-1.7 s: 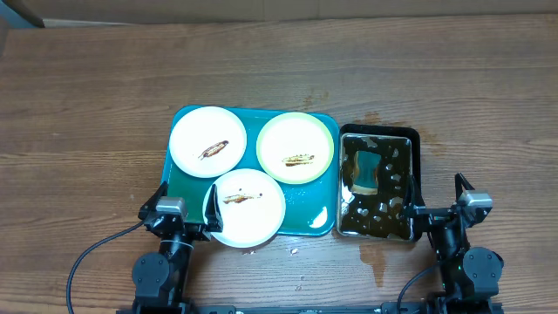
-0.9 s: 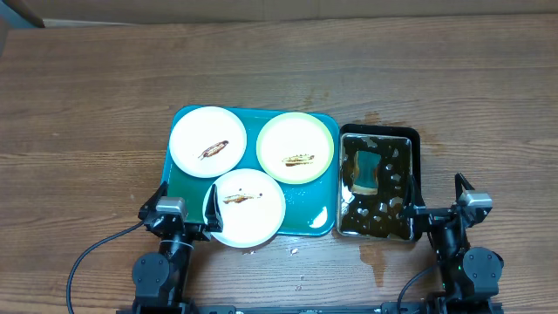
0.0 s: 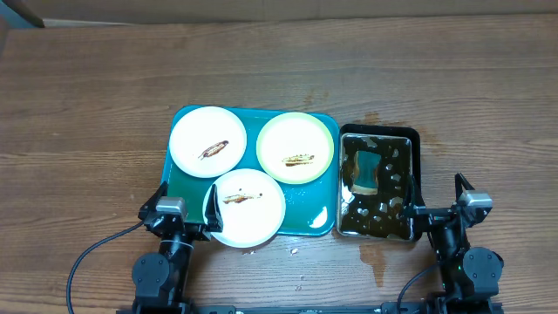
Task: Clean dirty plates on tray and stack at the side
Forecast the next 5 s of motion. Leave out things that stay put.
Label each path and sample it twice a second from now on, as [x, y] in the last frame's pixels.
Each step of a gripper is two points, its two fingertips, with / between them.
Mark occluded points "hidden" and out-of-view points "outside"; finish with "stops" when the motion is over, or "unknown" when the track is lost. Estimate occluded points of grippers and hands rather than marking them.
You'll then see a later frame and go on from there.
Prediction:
white plate: [244, 208] [244, 208] [244, 208] [244, 208] [244, 208] [250, 215] stops
robot's left gripper: [168, 183]/[213, 186] [170, 192]/[214, 194] [170, 200]/[215, 197] [188, 221]/[230, 210] [203, 240]/[229, 230] [213, 235]/[223, 231] [216, 231]/[216, 231] stops
robot's right gripper: [412, 176]/[458, 176] [411, 177]/[455, 177] [410, 179]/[450, 187] [400, 170]/[441, 182] [395, 172]/[434, 184] [394, 172]/[433, 184] [393, 175]/[427, 184] [374, 162]/[403, 166] [359, 172]/[375, 175] [370, 182]/[370, 182] [376, 173]/[376, 173]

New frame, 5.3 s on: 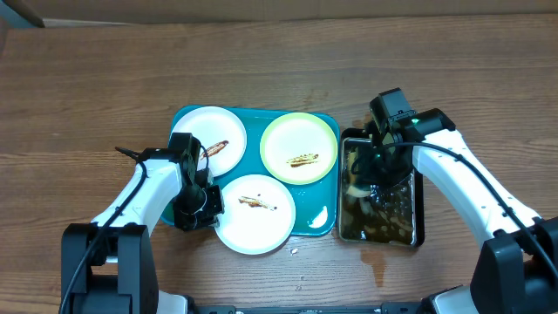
white plate: [255, 215] [255, 213] [255, 213] [256, 214] [258, 215] [254, 210] [233, 190] [223, 177] [225, 172] [230, 166] [218, 162]
green and yellow sponge: [359, 174] [260, 186] [232, 194] [255, 200] [279, 203] [299, 182] [369, 163] [404, 163] [401, 168] [393, 171] [391, 172]
robot's left gripper: [216, 225]/[216, 225] [217, 224]/[217, 224] [217, 224]/[217, 224] [217, 224]/[217, 224] [219, 225]/[219, 225] [215, 216]/[216, 216] [190, 193]/[190, 193] [179, 178]/[179, 178] [195, 162]/[195, 162] [201, 154]/[201, 154] [201, 156]/[201, 156]
robot's right gripper: [360, 182]/[360, 182] [268, 190]/[268, 190] [240, 200]/[240, 200] [251, 208]/[251, 208] [287, 210]/[287, 210] [298, 188]/[298, 188] [390, 163]/[390, 163] [418, 167]/[418, 167] [397, 176]/[397, 176] stops

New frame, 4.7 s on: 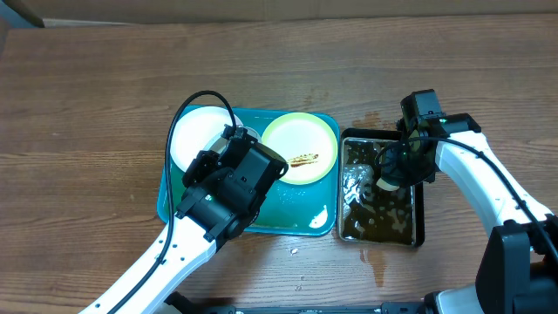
white plate: [232, 164] [205, 161] [179, 158] [126, 159] [122, 168] [115, 173] stops
pinkish white plate: [208, 141] [208, 141] [208, 141] [208, 141] [208, 141] [208, 141] [208, 141] [208, 141] [215, 153] [225, 170] [228, 181]
robot's left gripper: [200, 155]/[200, 155] [197, 161]/[197, 161] [148, 169]/[148, 169] [86, 189]/[86, 189] [82, 196]/[91, 182] [145, 181]/[172, 154] [181, 185]/[208, 164] [179, 194]/[203, 169] [191, 195]/[198, 188] [194, 195]/[194, 194] [191, 200]/[191, 200]

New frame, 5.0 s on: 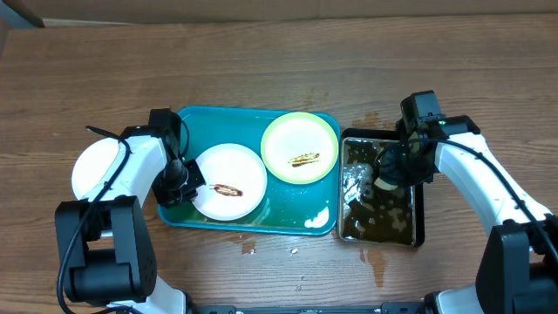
pinkish white plate: [228, 181] [227, 182] [227, 182] [227, 182] [227, 182] [228, 182] [235, 187] [240, 190] [240, 188] [235, 186] [231, 188]
green and yellow sponge: [389, 171] [375, 191] [373, 195] [366, 190] [318, 169] [234, 173] [222, 183] [222, 189] [240, 190] [264, 180] [300, 164]
black water basin: [381, 188] [390, 191] [392, 191] stops
robot's left gripper: [191, 200]/[191, 200] [189, 200]/[190, 200] [189, 200]/[190, 200] [189, 200]/[189, 200] [189, 199]/[189, 199] [192, 197]/[192, 197] [195, 198]/[196, 198] [203, 199]/[203, 199] [202, 200]/[202, 200] [197, 202]/[197, 202] [174, 186]/[175, 186]
robot's right gripper: [394, 176]/[394, 176] [372, 202]/[373, 202] [366, 197]/[366, 197] [378, 190]/[378, 190] [312, 171]/[313, 171] [238, 178]/[238, 178] [220, 190]/[220, 190] [229, 191]/[229, 191] [248, 202]/[248, 202] [271, 190]/[272, 190] [318, 166]/[318, 166]

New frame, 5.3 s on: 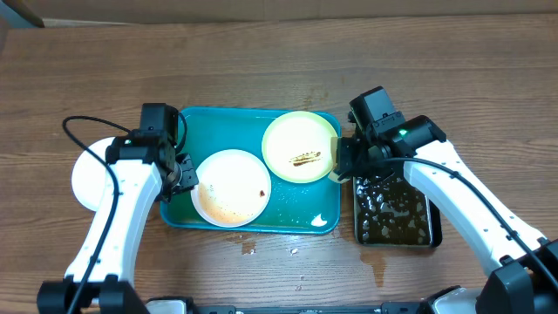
pinkish white plate: [231, 188] [231, 186] [231, 184] [232, 188] [233, 189] [233, 189] [234, 189] [226, 186] [201, 169] [207, 152] [209, 148]
green and yellow sponge: [341, 160] [328, 166] [303, 172] [265, 184] [248, 200] [257, 188] [262, 192] [296, 170] [381, 164] [387, 162] [388, 167]
robot's left gripper: [169, 188]/[183, 183] [179, 197]/[199, 191] [195, 198]/[195, 198] [197, 207]/[197, 207] [198, 208]/[198, 208] [198, 209]/[198, 209] [198, 209]/[199, 209] [187, 197]/[187, 197] [166, 173]/[166, 173] [178, 158]/[178, 158] [182, 149]/[182, 150]
robot's right gripper: [347, 167]/[347, 167] [336, 172]/[336, 172] [313, 178]/[313, 178] [260, 191]/[260, 191] [259, 201]/[259, 201] [269, 182]/[269, 182] [274, 179]/[274, 179] [307, 169]/[307, 169] [393, 167]/[393, 167] [397, 167]/[397, 167] [397, 172]/[397, 172]

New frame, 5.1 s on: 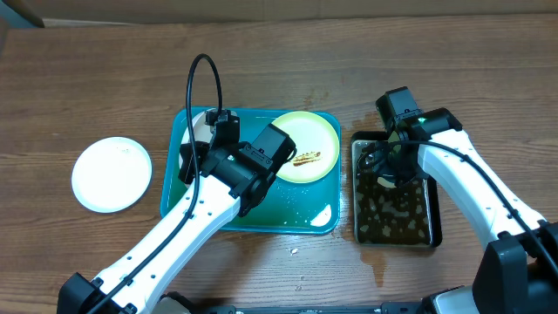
pinkish white plate: [209, 147] [161, 153] [120, 160] [110, 173] stops
light green plate: [301, 147] [301, 147] [301, 147] [301, 147] [301, 147] [301, 147] [297, 148] [288, 166] [286, 174] stops
green and yellow sponge: [388, 167] [388, 168] [388, 169] [387, 170] [387, 170] [387, 170] [387, 171] [384, 170] [380, 191] [380, 205] [366, 197]
black water basin: [396, 189] [396, 189] [396, 189] [396, 189] [396, 189] [396, 189] [396, 189] [396, 189] [404, 193] [408, 193] [394, 184]
robot's left gripper: [182, 149]/[182, 149] [137, 162]/[137, 162] [80, 182]/[80, 182] [75, 189]/[85, 177] [161, 152]/[187, 138] [244, 127]/[274, 128] [254, 151]/[268, 152] [249, 165]/[251, 165] [249, 171]/[249, 171] stops
robot's right gripper: [397, 172]/[397, 172] [397, 173]/[397, 173] [396, 173]/[396, 173] [395, 174]/[395, 174] [395, 174]/[395, 174] [395, 175]/[395, 175] [395, 175]/[395, 175] [392, 174]/[392, 174] [371, 202]/[372, 203] [379, 191]/[379, 191] [367, 203]/[367, 203]

